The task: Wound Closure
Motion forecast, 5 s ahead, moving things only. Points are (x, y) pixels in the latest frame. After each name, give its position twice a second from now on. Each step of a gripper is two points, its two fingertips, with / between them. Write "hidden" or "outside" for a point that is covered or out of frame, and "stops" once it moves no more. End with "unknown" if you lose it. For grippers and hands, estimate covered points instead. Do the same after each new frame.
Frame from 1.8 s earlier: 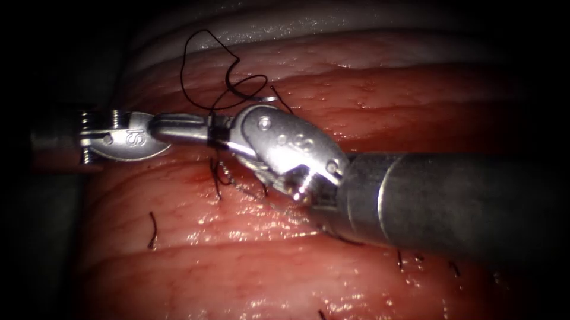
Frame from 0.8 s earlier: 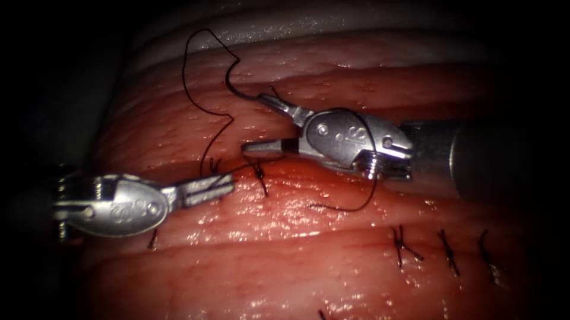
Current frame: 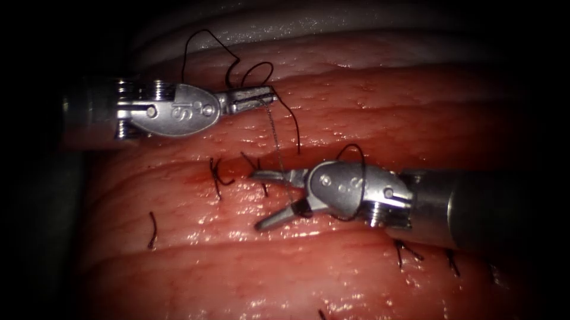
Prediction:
black suture thread: (265, 111) (268, 114) (261, 118) (255, 123) (254, 114) (253, 105) (251, 98) (249, 84) (249, 87) (256, 82) (265, 81)
left gripper: (273, 90)/(274, 100) (259, 105)/(261, 114) (264, 158)/(266, 167) (269, 211)/(271, 220) (263, 175)/(265, 185) (257, 140)/(259, 149) (247, 75)/(248, 84) (256, 4)/(258, 12) outside outside outside
right gripper: (250, 175)/(256, 228) (259, 187)/(263, 214) (268, 159)/(265, 190) (277, 132)/(267, 165) (276, 121)/(268, 146) (274, 111)/(268, 126) (287, 128)/(281, 137) (297, 188)/(292, 196) (300, 205)/(294, 213) (296, 213)/(291, 221) (288, 226)/(282, 234)

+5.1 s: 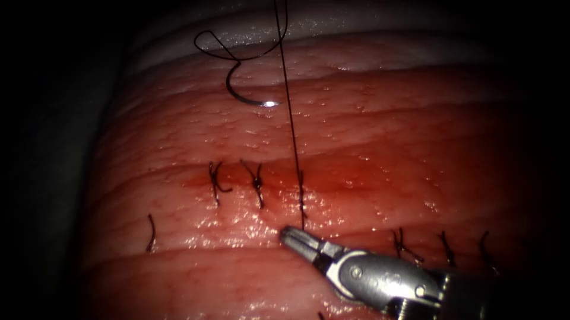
black suture thread: (266, 81) (267, 84) (267, 87) (263, 96) (263, 107) (266, 109) (270, 109) (272, 116) (273, 123) (275, 128) (276, 131)
left gripper: outside outside (205, 23)/(207, 30) (212, 86)/(214, 94) (233, 144)/(236, 153) (260, 136)/(262, 144) (270, 122)/(272, 131) (269, 129)/(271, 138) (266, 139)/(268, 148) (260, 153)/(262, 162) (250, 177)/(251, 186)
right gripper: (286, 228)/(281, 237) (310, 214)/(295, 244) (334, 200)/(309, 251) (305, 164)/(290, 193) (273, 101)/(268, 109) (267, 91)/(268, 99) (272, 129)/(277, 139) (283, 175)/(311, 202) (295, 208)/(337, 246) (301, 212)/(335, 241) (301, 187)/(315, 200)

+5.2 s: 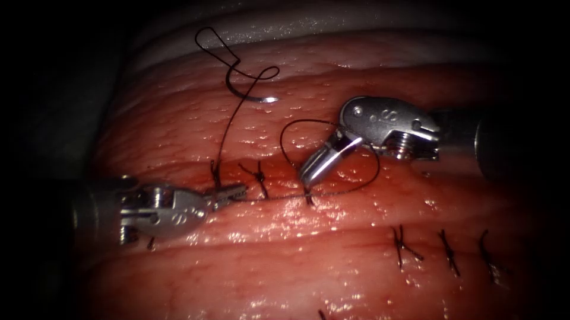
curved suture needle: (243, 90) (243, 90) (238, 90) (233, 89) (229, 88) stops
black suture thread: (276, 132) (239, 169) (214, 190) (211, 197) (210, 200) (211, 201) (222, 206) (235, 199) (247, 182) (259, 164) (255, 165)
left gripper: (246, 187)/(247, 196) outside outside outside outside outside (237, 313)/(232, 319) (250, 268)/(246, 276) (272, 194)/(269, 203) (293, 120)/(293, 129) (303, 149)/(303, 159)
right gripper: (301, 177)/(307, 184) (298, 151)/(303, 158) (297, 132)/(301, 139) (295, 122)/(299, 129) (293, 116)/(297, 124) (296, 116)/(300, 124) (315, 80)/(321, 110) (322, 60)/(326, 97) (314, 66)/(314, 90) (307, 72)/(303, 83) (306, 78)/(300, 87)

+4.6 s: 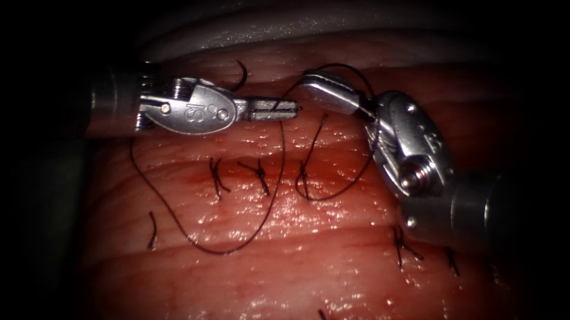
black suture thread: (261, 161) (254, 166) (250, 170) (250, 170) (250, 171) (250, 171) (251, 171) (249, 171) (238, 168) (230, 148) (242, 124)
left gripper: (297, 105)/(297, 115) (305, 160)/(305, 170) (311, 197)/(311, 208) (315, 201)/(315, 212) (316, 198)/(316, 209) (312, 200)/(312, 211) (309, 202)/(309, 213) (300, 193)/(300, 204) (277, 141)/(277, 150) (263, 50)/(262, 59) outside
right gripper: (305, 73)/(300, 82) (306, 80)/(300, 88) (319, 86)/(303, 100) (335, 94)/(305, 116) (328, 103)/(301, 122) (318, 110)/(298, 125) (309, 117)/(295, 129) (302, 120)/(294, 129) (304, 123)/(298, 130) (305, 143)/(300, 151) (301, 173)/(296, 181)

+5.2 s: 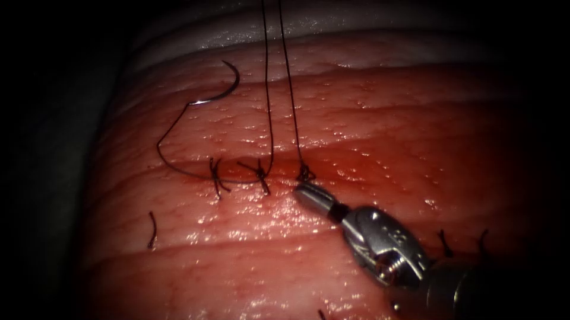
black suture thread: (248, 119) (262, 114) (265, 115) (266, 111) (267, 106) (265, 105) (261, 106) (258, 107) (251, 109) (246, 113) (243, 115)
left gripper: outside outside outside outside (191, 9)/(193, 20) (187, 7)/(189, 19) (178, 2)/(181, 15) (173, 8)/(176, 22) (172, 26)/(175, 40) (173, 44)/(177, 59) (171, 51)/(175, 68)
right gripper: (300, 185)/(295, 193) (295, 201)/(289, 210) (302, 212)/(297, 221) (317, 189)/(303, 207) (333, 157)/(309, 187) (319, 136)/(289, 171) (296, 129)/(266, 158) (295, 119)/(268, 144) (302, 117)/(280, 135) (306, 109)/(275, 131) (298, 106)/(265, 130)

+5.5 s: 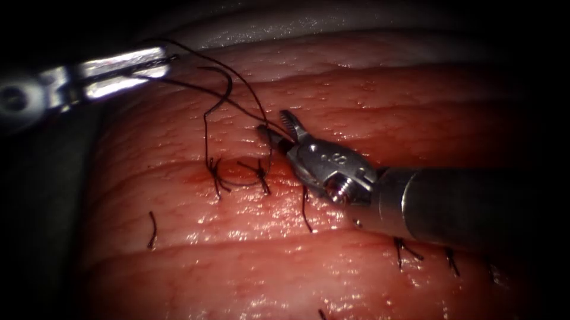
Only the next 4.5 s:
black suture thread: (240, 116) (261, 115) (283, 113) (298, 110) (309, 107) (315, 106) stops
left gripper: (166, 52)/(169, 69) (252, 31)/(255, 43) (339, 9)/(340, 17) (333, 3)/(339, 33) (266, 7)/(279, 77) (245, 46)/(258, 131) (294, 136)/(293, 200) (324, 196)/(316, 236) (319, 206)/(318, 214) (311, 188)/(310, 196)
right gripper: (282, 110)/(258, 128) (334, 128)/(311, 145) (386, 146)/(364, 162) (402, 155)/(380, 171) (395, 159)/(372, 175) (390, 161)/(367, 179) (391, 160)/(368, 180) (389, 160)/(367, 183) (375, 159)/(354, 188) (330, 148)/(313, 198)

